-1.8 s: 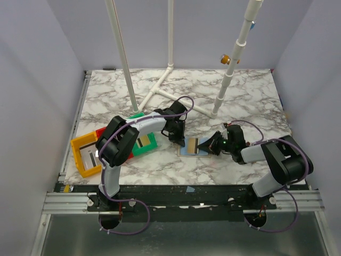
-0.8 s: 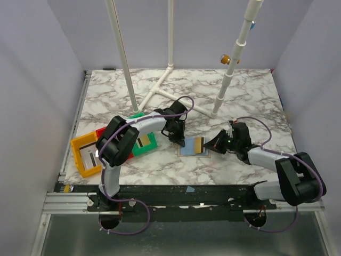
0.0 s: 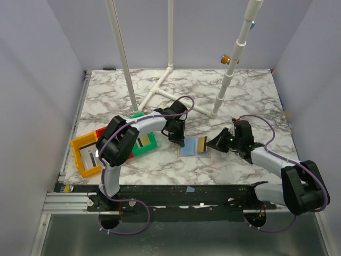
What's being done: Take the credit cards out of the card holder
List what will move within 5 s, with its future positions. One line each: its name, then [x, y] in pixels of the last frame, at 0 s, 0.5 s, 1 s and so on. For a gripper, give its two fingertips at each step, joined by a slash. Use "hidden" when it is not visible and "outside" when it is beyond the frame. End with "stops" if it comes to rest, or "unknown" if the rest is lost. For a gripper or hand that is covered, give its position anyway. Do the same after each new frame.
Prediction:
gold credit card with black stripe: [202, 145] [201, 139] [198, 130] [194, 124] [193, 122] [192, 121] [172, 124] [146, 128] [139, 131] [141, 136] [142, 138]
robot's left gripper: [183, 145]/[183, 145] [176, 137]/[189, 136] [181, 133]/[192, 130] [188, 129]/[196, 124] [193, 125]/[194, 124] [194, 125]/[194, 125] [182, 127]/[182, 126] [149, 136]/[149, 136] [141, 136]/[141, 136] [144, 133]/[144, 133] [143, 132]/[145, 131]
robot's right gripper: [207, 144]/[207, 144] [207, 139]/[207, 139] [203, 130]/[203, 130] [200, 124]/[200, 124] [199, 122]/[199, 122] [198, 118]/[204, 127] [201, 122]/[211, 131] [203, 124]/[213, 132] stops

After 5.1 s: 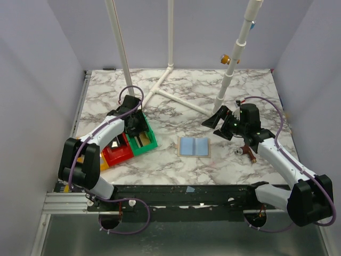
robot's left gripper: [139, 134]/[148, 130] [133, 133]/[149, 125] [130, 131]/[147, 124] [148, 133]/[166, 129] [168, 139]/[177, 139] [172, 142]/[177, 142] [174, 145]/[175, 145] stops
robot's right gripper: [203, 123]/[214, 132] [203, 123]/[214, 132] [203, 125]/[214, 133] [205, 130]/[216, 138] [207, 136]/[218, 144] [207, 142]/[217, 150] [204, 142]/[214, 149] [200, 141]/[208, 149] [198, 137]/[205, 145] [196, 135]/[201, 143] [188, 136]/[194, 145]

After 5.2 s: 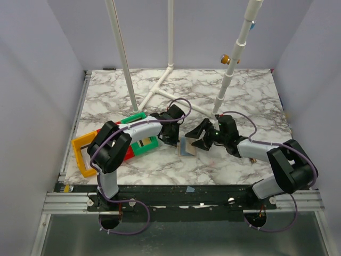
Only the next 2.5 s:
robot's left gripper: [176, 146]/[177, 146] [176, 145]/[177, 145] [173, 140]/[177, 140] [165, 125]/[178, 125] [148, 117]/[167, 117] [146, 119]/[164, 119]
robot's right gripper: [186, 135]/[192, 144] [185, 137]/[191, 146] [186, 134]/[192, 143] [189, 120]/[199, 129] [198, 116]/[211, 123] [200, 115]/[214, 122]

